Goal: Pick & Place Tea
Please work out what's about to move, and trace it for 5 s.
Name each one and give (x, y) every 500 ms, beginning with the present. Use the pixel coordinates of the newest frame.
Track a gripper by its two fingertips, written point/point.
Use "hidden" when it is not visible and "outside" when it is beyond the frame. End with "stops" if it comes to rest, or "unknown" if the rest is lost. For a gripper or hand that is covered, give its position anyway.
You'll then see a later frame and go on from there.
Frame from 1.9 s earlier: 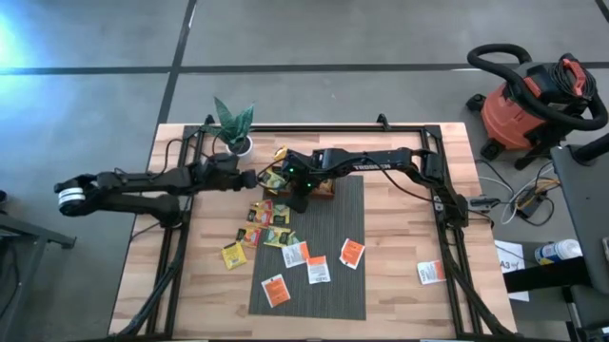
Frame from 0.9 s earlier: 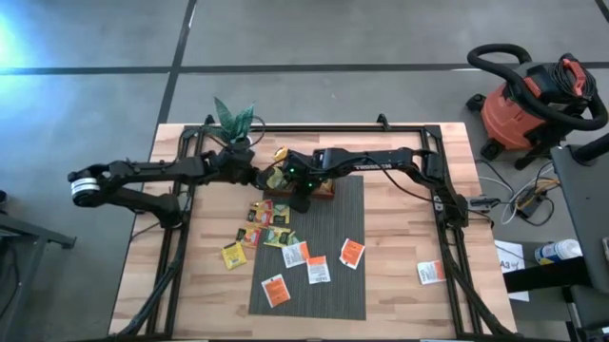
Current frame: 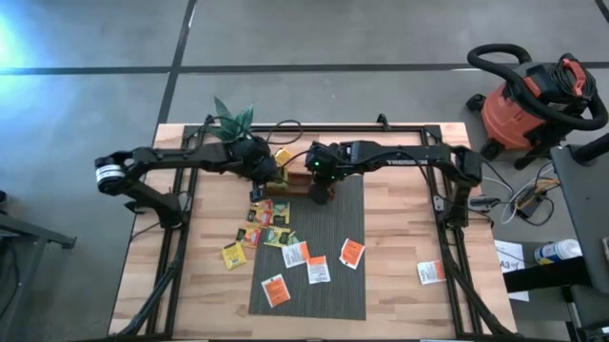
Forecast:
robot's left gripper: (272, 180)/(272, 180) (273, 172)/(273, 172) (271, 166)/(273, 172) (266, 166)/(270, 172) (251, 184)/(256, 188) (245, 180)/(251, 183) (250, 181)/(256, 181) (256, 177)/(261, 176) (258, 163)/(263, 163) (277, 152)/(283, 153) (284, 140)/(290, 142)
robot's right gripper: (315, 180)/(316, 177) (317, 182)/(319, 179) (318, 183)/(319, 180) (317, 182)/(318, 179) (317, 173)/(319, 171) (310, 151)/(312, 151) (297, 143)/(299, 142) (291, 146)/(293, 145) (287, 147)/(288, 146) (309, 119)/(310, 118) (331, 105)/(332, 103)

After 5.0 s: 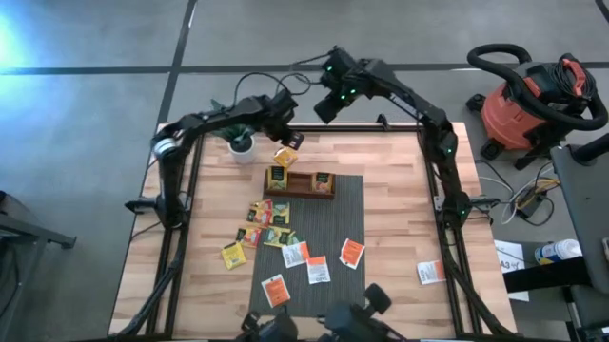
yellow-orange tea bag: (285, 157) (285, 157) (285, 157) (292, 156) (311, 156) (312, 155) (313, 155) (319, 156) (328, 158) stops
robot's left gripper: (284, 140)/(290, 142) (283, 143)/(289, 147) (284, 152)/(289, 155) (295, 151)/(301, 154) (311, 152)/(316, 154) (317, 157)/(322, 159) (306, 145)/(311, 148) (303, 155)/(308, 157) (317, 157)/(322, 160) (316, 155)/(320, 158) (309, 133)/(313, 138)
robot's right gripper: (331, 105)/(332, 103) (348, 83)/(350, 82) (348, 91)/(349, 90) (347, 94)/(349, 93) (355, 86)/(357, 84) (359, 83)/(361, 81) (360, 88)/(362, 87) (359, 92)/(360, 91) (358, 91)/(360, 90) (359, 107)/(361, 105) (342, 148)/(343, 147)

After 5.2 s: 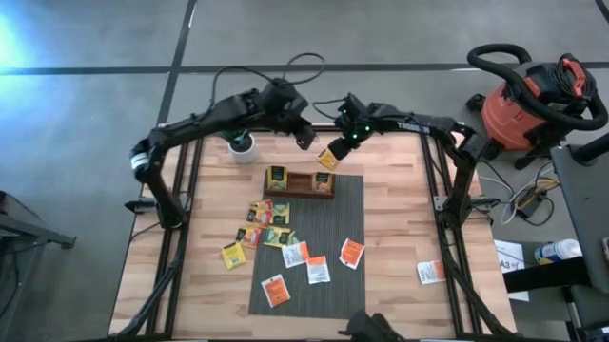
yellow-orange tea bag: (329, 159) (329, 159) (329, 159) hidden hidden hidden hidden hidden hidden (375, 227) (375, 227)
robot's left gripper: (309, 124)/(314, 129) (297, 122)/(301, 126) (290, 126)/(295, 129) (290, 126)/(295, 129) (291, 132)/(295, 135) (293, 143)/(298, 147) (301, 174)/(304, 179) (327, 195)/(330, 198) (353, 218)/(357, 223) (367, 216)/(372, 224) (365, 211)/(371, 218)
robot's right gripper: (336, 151)/(337, 150) (330, 158)/(331, 157) (334, 162)/(335, 161) (367, 160)/(368, 159) (382, 180)/(384, 179) (388, 208)/(390, 208) (387, 232)/(389, 231) (385, 234)/(387, 233) (388, 243)/(392, 242) (388, 238)/(395, 236) (381, 240)/(385, 239)

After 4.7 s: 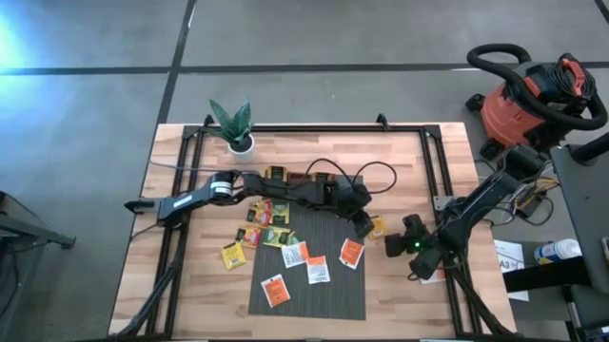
robot's left gripper: (365, 213)/(370, 221) (367, 211)/(373, 217) (368, 208)/(374, 215) (358, 214)/(364, 220) (361, 222)/(368, 227) (364, 226)/(370, 231) (370, 225)/(372, 227) (365, 217)/(365, 217) (352, 192)/(352, 192) (347, 196)/(347, 196) (336, 202)/(336, 202)
robot's right gripper: (385, 241)/(390, 240) (382, 235)/(386, 234) (384, 236)/(387, 236) (384, 236)/(387, 236) (382, 237)/(384, 237) (380, 233)/(383, 233) (380, 234)/(383, 234) (379, 235)/(381, 234) (381, 215)/(383, 215) (368, 202)/(372, 204) (364, 216)/(367, 210)

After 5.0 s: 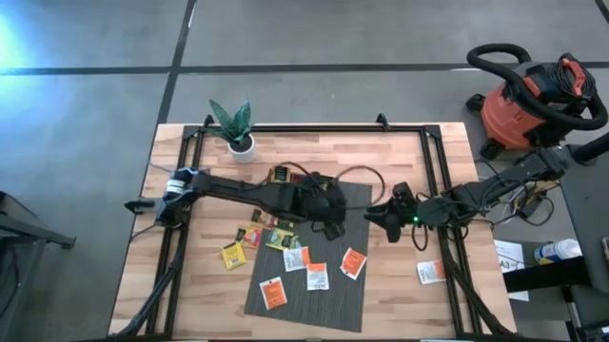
yellow-orange tea bag: hidden hidden (298, 167) (304, 167) (304, 159) (311, 162) (315, 165) (317, 166) (317, 165) (319, 167) (326, 170)
robot's left gripper: (336, 202)/(336, 202) (304, 186)/(304, 186) (295, 168)/(295, 168) (299, 166)/(299, 166) (303, 156)/(303, 156) (306, 161)/(306, 161) (311, 167)/(311, 167) (311, 166)/(311, 166) stops
robot's right gripper: (364, 216)/(367, 210) (348, 220)/(352, 213) (348, 196)/(352, 190) (326, 198)/(329, 190) (319, 198)/(322, 185) (317, 188)/(319, 176) (319, 178)/(320, 167) (316, 178)/(316, 171) (318, 168)/(319, 163) (318, 167)/(318, 167) (329, 174)/(329, 173)

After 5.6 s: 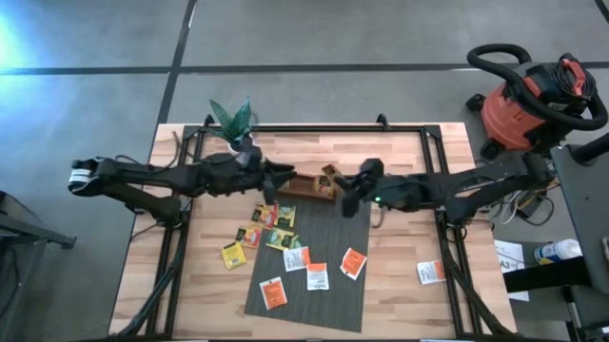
yellow-orange tea bag: (333, 174) (337, 175) (333, 173) (332, 173) (333, 172) (333, 176) (333, 188) (332, 199) (332, 202) (332, 199) (331, 196)
robot's left gripper: (294, 167)/(296, 172) (302, 174)/(303, 176) (314, 179)/(314, 181) (322, 178)/(322, 180) (327, 178)/(327, 180) (327, 179)/(327, 179) (327, 186)/(327, 186) (327, 204)/(327, 204) stops
robot's right gripper: (334, 179)/(335, 179) (339, 180)/(339, 180) (332, 177)/(332, 177) (333, 175)/(333, 175) (333, 176)/(333, 175) (332, 178)/(332, 178) (349, 187)/(351, 183) (351, 198)/(353, 190) (337, 195)/(337, 188) (336, 200)/(335, 194) (337, 198)/(337, 197)

